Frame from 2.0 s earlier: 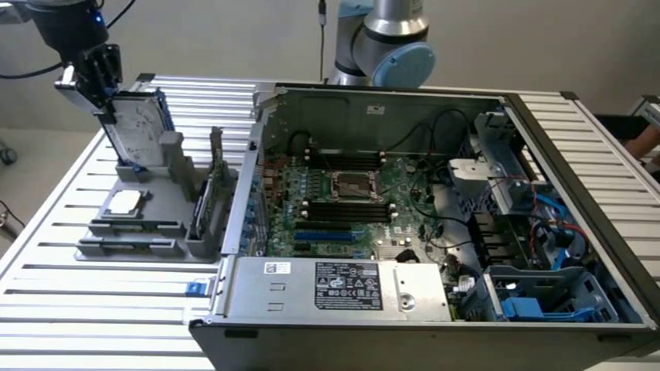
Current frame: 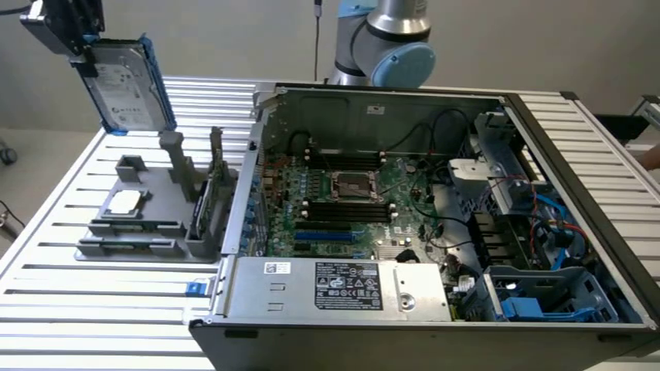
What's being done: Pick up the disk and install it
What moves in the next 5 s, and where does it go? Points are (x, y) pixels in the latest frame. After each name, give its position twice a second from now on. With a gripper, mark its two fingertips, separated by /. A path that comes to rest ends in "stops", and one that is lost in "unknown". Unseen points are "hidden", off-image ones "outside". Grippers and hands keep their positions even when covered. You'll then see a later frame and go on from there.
hard disk in blue caddy: (126, 88) (127, 74) (133, 60) (142, 49) (153, 39) (168, 35) (183, 34) (198, 35) (213, 38) (227, 41) (242, 43)
gripper: (101, 73)/(95, 81) (100, 60)/(93, 68) (105, 45)/(98, 53) (115, 32)/(107, 39) (125, 19)/(118, 27) (138, 14)/(131, 21) (154, 13)/(148, 20) (169, 15)/(164, 22) (184, 18)/(179, 26) (199, 21)/(194, 29) (214, 23)/(210, 31)

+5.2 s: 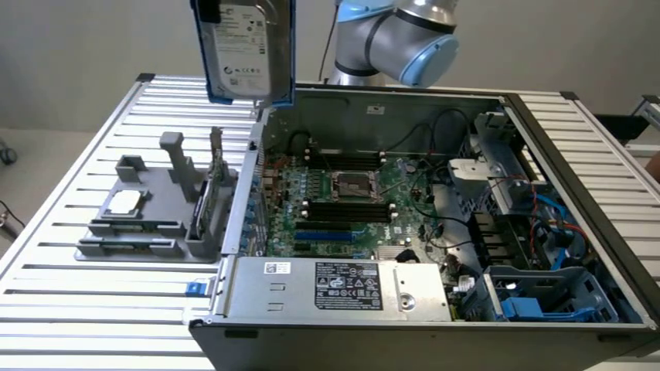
hard disk in blue caddy: (247, 43) (264, 44) (280, 44) (296, 45) (307, 50) (318, 55) (335, 60) (352, 65) (369, 71) (387, 78) (407, 85)
gripper: (220, 24)/(216, 33) (235, 26)/(232, 34) (250, 22)/(248, 31) (266, 22)/(264, 30) (274, 26)/(273, 36) (287, 31)/(286, 41) (305, 37)/(304, 47) (322, 43)/(322, 54) (334, 51)/(335, 62) (348, 59)/(350, 71) (364, 67)/(367, 80)

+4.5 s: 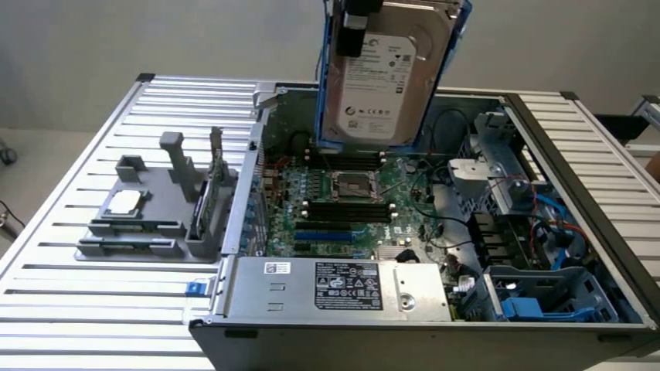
hard disk in blue caddy: (387, 78) (407, 85) (428, 91) (449, 98) (470, 105) (493, 112) (518, 121) (542, 130) (563, 144) (581, 157) (598, 170)
gripper: (348, 59)/(350, 71) (364, 67)/(367, 80) (385, 74)/(389, 88) (406, 82)/(411, 96) (427, 89)/(433, 104) (447, 97)/(455, 113) (469, 104)/(478, 121) (494, 113)/(505, 131) (516, 124)/(529, 143) (535, 136)/(550, 156) (558, 146)/(574, 168)

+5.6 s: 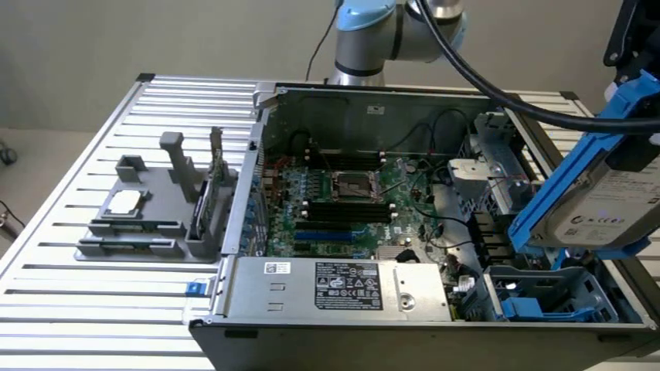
hard disk in blue caddy: (622, 189) (619, 199) (614, 208) (608, 215) (601, 222) (595, 229) (590, 235) (586, 240) (583, 242) (579, 245) (576, 247)
gripper: (587, 162)/(605, 184) (588, 175)/(605, 198) (582, 185)/(599, 208) (577, 192)/(593, 215) (577, 197)/(593, 219) (573, 203)/(589, 225) (567, 209)/(583, 232) (566, 214)/(580, 236) (563, 214)/(577, 236) (560, 216)/(574, 238) (558, 219)/(571, 241)

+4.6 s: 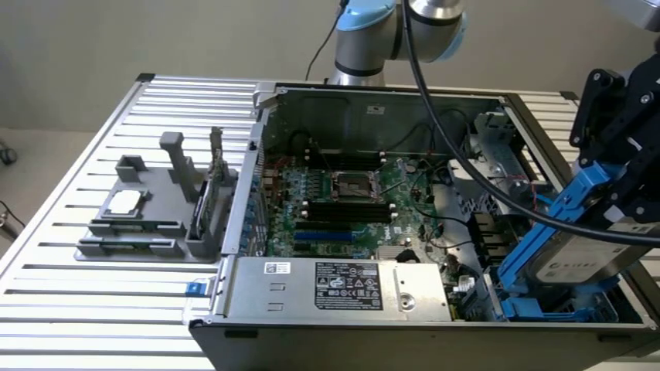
hard disk in blue caddy: (579, 245) (576, 247) (573, 249) (571, 250) (569, 253) (567, 255) (565, 257) (562, 260) (558, 263) (555, 268) (548, 277)
gripper: (560, 217)/(574, 239) (557, 219)/(571, 241) (556, 219)/(569, 241) (554, 221)/(566, 242) (552, 223)/(564, 244) (549, 225)/(561, 246) (547, 227)/(558, 248) (542, 229)/(553, 250) (540, 232)/(551, 253) (537, 235)/(547, 256) (534, 236)/(545, 259)

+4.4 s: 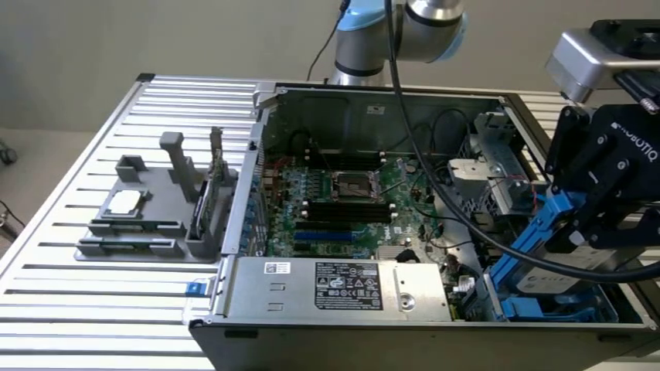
hard disk in blue caddy: (556, 266) (549, 275) (542, 285) (536, 294) (529, 304) stops
gripper: (538, 234)/(548, 255) (535, 236)/(545, 258) (530, 232)/(546, 266) (530, 233)/(546, 267) (534, 237)/(545, 261) (546, 241)/(554, 256) (556, 241)/(563, 255) stops

